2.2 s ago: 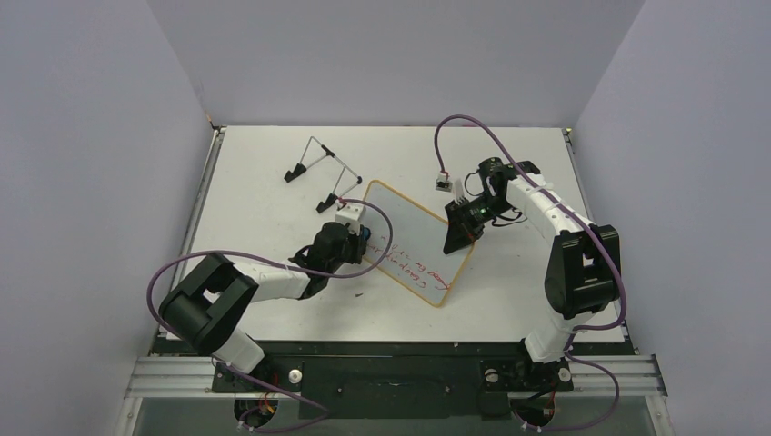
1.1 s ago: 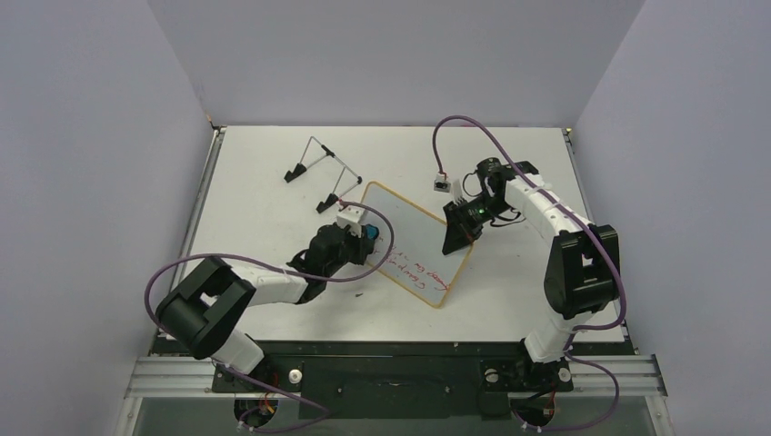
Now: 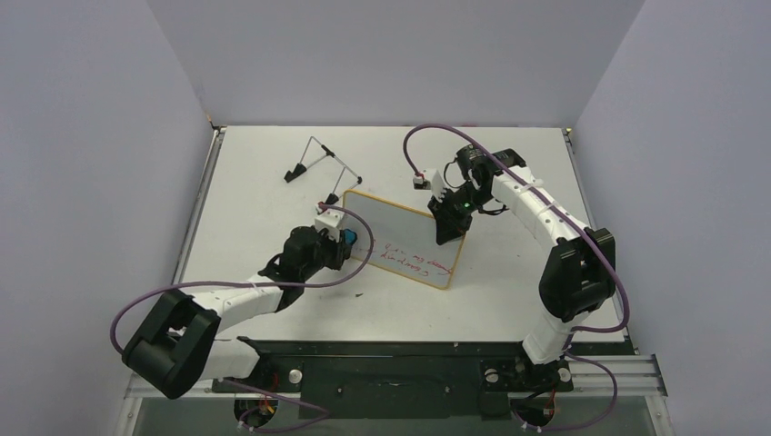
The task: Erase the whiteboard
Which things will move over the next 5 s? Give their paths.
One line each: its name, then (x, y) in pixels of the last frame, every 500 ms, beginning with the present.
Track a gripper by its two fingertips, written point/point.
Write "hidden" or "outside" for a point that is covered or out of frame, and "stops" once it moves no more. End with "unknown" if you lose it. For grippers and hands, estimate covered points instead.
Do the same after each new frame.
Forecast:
blue eraser: (349, 237) (358, 231) (365, 237) (373, 237) (359, 228) (376, 236) (370, 231) (374, 242) (366, 241) (357, 236) (353, 236)
robot's left gripper: (344, 242)/(349, 245) (354, 234)/(359, 236) (360, 236)/(365, 239) (370, 236)/(376, 239) (356, 232)/(361, 233) (373, 239)/(378, 242) (365, 236)/(371, 238) (358, 241)/(363, 243) (368, 249)/(373, 251) (355, 240)/(360, 242) (352, 240)/(358, 241)

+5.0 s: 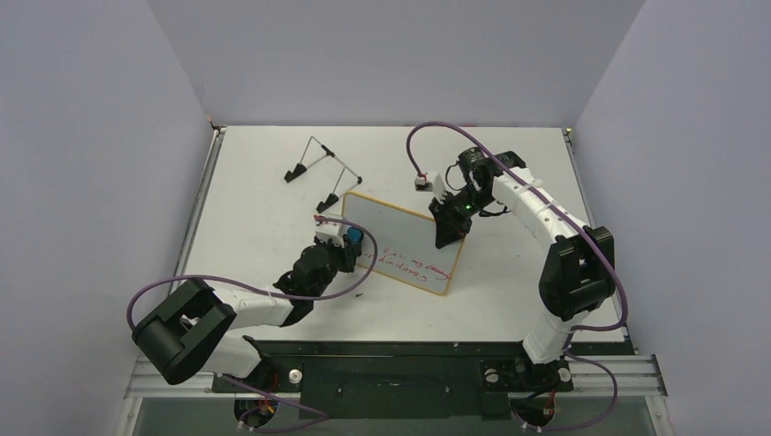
blue eraser: (353, 236) (367, 241) (344, 236) (377, 246) (381, 246) (388, 248) (380, 246) (383, 248) (392, 250) (388, 247) (400, 253)
robot's left gripper: (353, 240)/(358, 241) (364, 245)/(370, 246) (340, 241)/(346, 242) (376, 250)/(382, 252) (387, 251)/(393, 253) (360, 243)/(366, 244) (384, 252)/(390, 254) (386, 259)/(393, 261) (384, 255)/(390, 257) (385, 250)/(391, 252) (374, 248)/(380, 250)

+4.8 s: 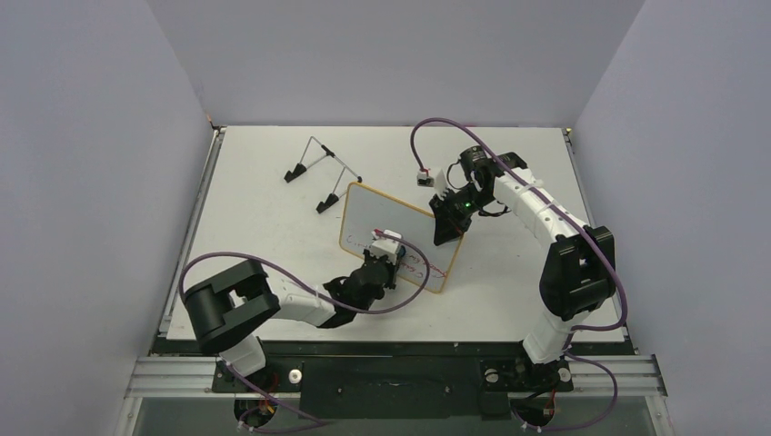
blue eraser: (398, 252) (406, 257) (380, 245) (405, 256) (383, 252) (373, 247) (394, 257) (413, 264) (423, 261) (417, 261) (405, 258)
robot's left gripper: (391, 255)/(397, 257) (399, 259)/(405, 261) (375, 248)/(381, 250) (397, 258)/(403, 260) (376, 255)/(382, 257) (385, 257)/(391, 260) (384, 258)/(390, 260) (404, 266)/(409, 270) (418, 263)/(423, 267) (407, 260)/(412, 263) (398, 260)/(403, 263)

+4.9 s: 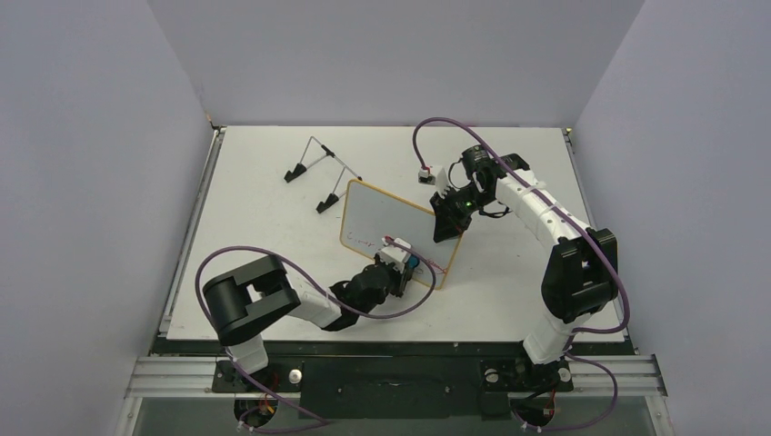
blue eraser: (411, 261) (413, 263) (419, 264) (420, 269) (422, 270) (425, 269) (422, 264) (423, 265) (426, 269) stops
robot's left gripper: (406, 264)/(412, 267) (402, 262)/(407, 265) (417, 265)/(422, 268) (413, 263)/(419, 266) (417, 265)/(422, 269) (411, 260)/(417, 263) (430, 267)/(435, 271) (411, 258)/(416, 262) (423, 265)/(429, 269) (420, 275)/(425, 279) (421, 275)/(425, 280)

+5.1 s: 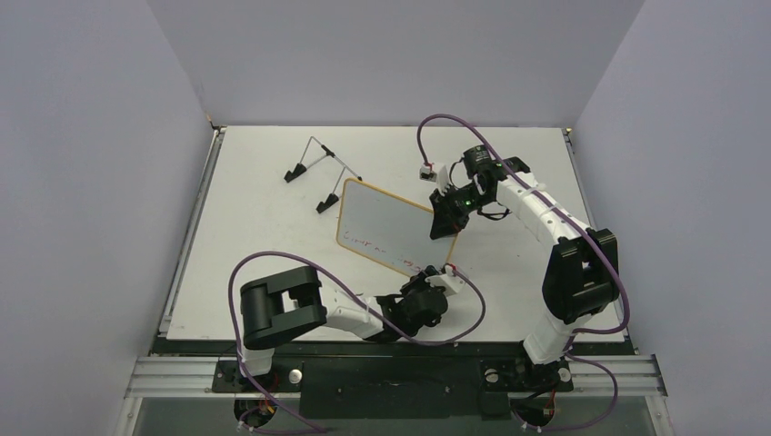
wood-framed whiteboard: (396, 232) (396, 233) (396, 234) (398, 234) (405, 235) (412, 236) (413, 236) (415, 236) (417, 232) stops
blue eraser: (431, 272) (437, 263) (438, 257) (429, 266) (386, 253) (348, 241) (356, 245) (362, 228) (367, 213) (363, 236) (377, 236)
robot's left gripper: (422, 273)/(426, 278) (431, 264)/(436, 268) (435, 251)/(440, 255) (427, 278)/(432, 283) (395, 260)/(400, 264) (346, 247)/(351, 249) (353, 252)/(358, 253) (359, 234)/(364, 234) (364, 220)/(370, 221) (362, 242)/(367, 244) (375, 243)/(380, 245)
robot's right gripper: (431, 237)/(432, 236) (431, 235)/(432, 234) (431, 235)/(432, 234) (431, 238)/(432, 236) (441, 235)/(442, 234) (446, 236)/(447, 235) stops

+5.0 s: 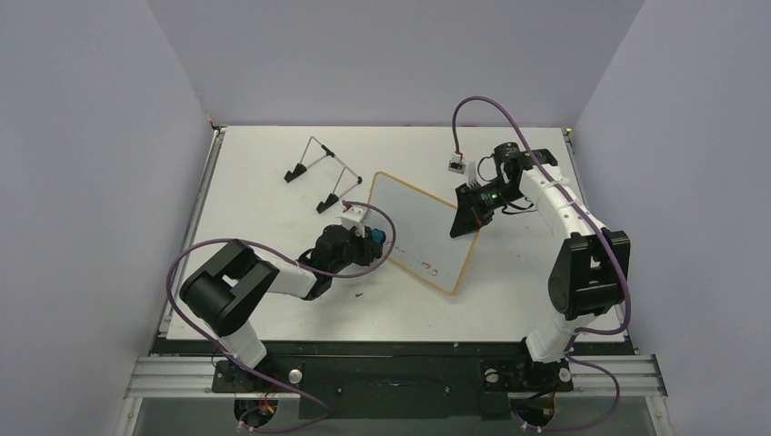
blue eraser: (377, 236) (371, 231) (373, 228) (380, 231) (388, 234) (394, 237) (398, 242) (401, 245) (384, 240) (410, 246) (418, 249)
robot's left gripper: (376, 243)/(381, 245) (364, 234)/(369, 236) (375, 234)/(380, 236) (384, 238)/(389, 240) (374, 233)/(379, 235) (393, 243)/(398, 245) (375, 238)/(380, 241) (396, 249)/(402, 252) (382, 245)/(387, 247) (405, 249)/(410, 252) (406, 250)/(412, 254)

